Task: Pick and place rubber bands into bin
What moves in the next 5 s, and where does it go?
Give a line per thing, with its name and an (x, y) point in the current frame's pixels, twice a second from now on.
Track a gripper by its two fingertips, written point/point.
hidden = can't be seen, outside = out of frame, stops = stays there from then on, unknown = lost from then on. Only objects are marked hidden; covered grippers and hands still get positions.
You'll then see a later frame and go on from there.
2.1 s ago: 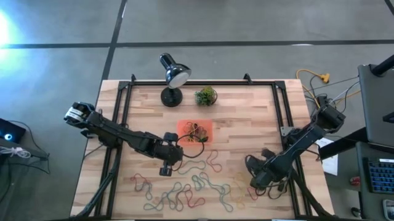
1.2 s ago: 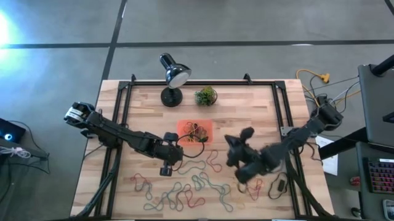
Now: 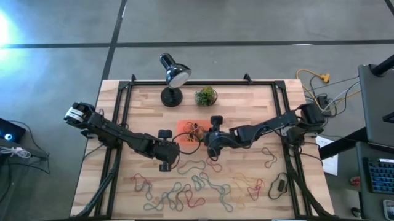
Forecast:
robot's left gripper: (175, 150)/(175, 152) (176, 150)/(176, 153) (169, 168)/(168, 171) (152, 176)/(152, 179) (151, 178)/(151, 180) (150, 179)/(149, 182) (149, 180)/(149, 183) (149, 182)/(149, 184) (147, 182)/(147, 182) (147, 181)/(147, 181) (171, 171)/(171, 171)
robot's right gripper: (204, 133)/(204, 132) (206, 137)/(206, 133) (219, 161)/(218, 158) (223, 162)/(223, 160) stops

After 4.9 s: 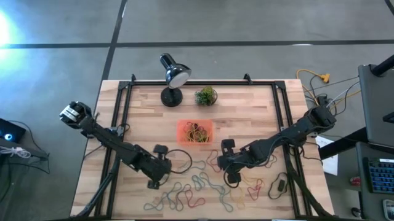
robot's left gripper: (169, 171)/(169, 171) (171, 167)/(171, 169) (172, 162)/(172, 163) (175, 159)/(175, 159) (186, 133)/(186, 133) (187, 114)/(187, 114) (185, 124)/(185, 124) (185, 125)/(184, 126) (180, 136)/(180, 139) (175, 163)/(175, 165) (172, 167)/(172, 169)

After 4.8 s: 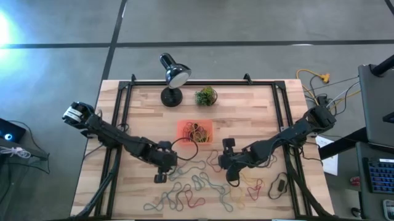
black rubber band: (278, 187) (278, 187) (278, 187) (278, 187) (278, 187) hidden hidden hidden (207, 133) (203, 133) (196, 132)
small black block: (281, 185) (281, 185) (281, 185) (281, 185) hidden hidden hidden hidden (261, 177) stops
robot's right gripper: (219, 160)/(219, 158) (223, 166)/(223, 164) (250, 153)/(251, 151) (267, 173)/(268, 171) (276, 183)/(276, 181) (276, 181)/(276, 179) (269, 177)/(269, 177) (244, 162)/(244, 162) (217, 133)/(217, 133) (202, 120)/(202, 120) (201, 127)/(201, 127)

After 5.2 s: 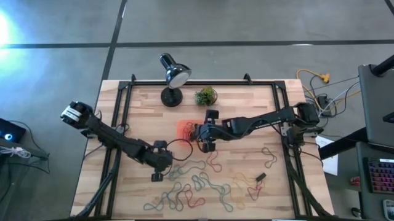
grey rubber band: (176, 173) (176, 173) (176, 173) (176, 173) (176, 172) (175, 171) (174, 170) hidden (182, 141) (184, 139) (187, 136)
robot's left gripper: (170, 163)/(169, 166) (173, 164)/(173, 166) (173, 168)/(173, 171) (173, 171)/(173, 173) (174, 172)/(173, 174) (173, 172)/(173, 174) (172, 172)/(172, 172) (173, 159)/(173, 159) (179, 141)/(179, 141) (185, 129)/(185, 129) (186, 126)/(187, 130)
robot's right gripper: (201, 130)/(201, 127) (208, 146)/(208, 140) (213, 162)/(212, 157) (212, 162)/(212, 159) (212, 162)/(212, 159) (212, 162)/(212, 159) (212, 162)/(212, 159) (213, 163)/(212, 160) (216, 167)/(216, 165) (217, 167)/(217, 165) (222, 166)/(221, 164)

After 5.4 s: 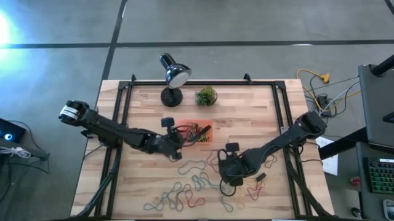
small black block: (261, 177) hidden hidden hidden hidden hidden hidden hidden (241, 154) (225, 132) (210, 122)
robot's left gripper: (186, 131)/(188, 136) (176, 153)/(177, 158) (177, 153)/(177, 159) (177, 154)/(178, 159) (177, 154)/(178, 159) (177, 154)/(177, 159) (177, 153)/(177, 158) (177, 152)/(177, 157) (177, 152)/(177, 157) (178, 151)/(179, 157) (177, 145)/(179, 150)
robot's right gripper: (227, 164)/(227, 162) (250, 171)/(250, 169) (260, 180)/(260, 178) (262, 181)/(261, 179) (263, 179)/(263, 174) (263, 179)/(263, 173) (263, 178)/(263, 175) (260, 173)/(260, 173) (240, 150)/(240, 149) (228, 128)/(228, 128) (212, 121)/(212, 121)

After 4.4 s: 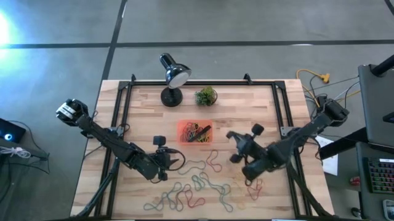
small black block: (230, 135) (213, 123) (206, 125) (203, 129) (202, 134) (202, 137) stops
robot's left gripper: (178, 153)/(179, 158) (177, 145)/(178, 150) (177, 145)/(178, 150) (177, 145)/(178, 150) (177, 145)/(178, 150) (177, 163)/(177, 168) (170, 178)/(169, 183) (165, 193)/(165, 198) stops
robot's right gripper: (233, 132)/(233, 132) (214, 121)/(214, 121) (207, 123)/(207, 123) (205, 128)/(205, 126) (202, 136)/(203, 132) (209, 152)/(209, 148) (217, 169)/(217, 167) stops

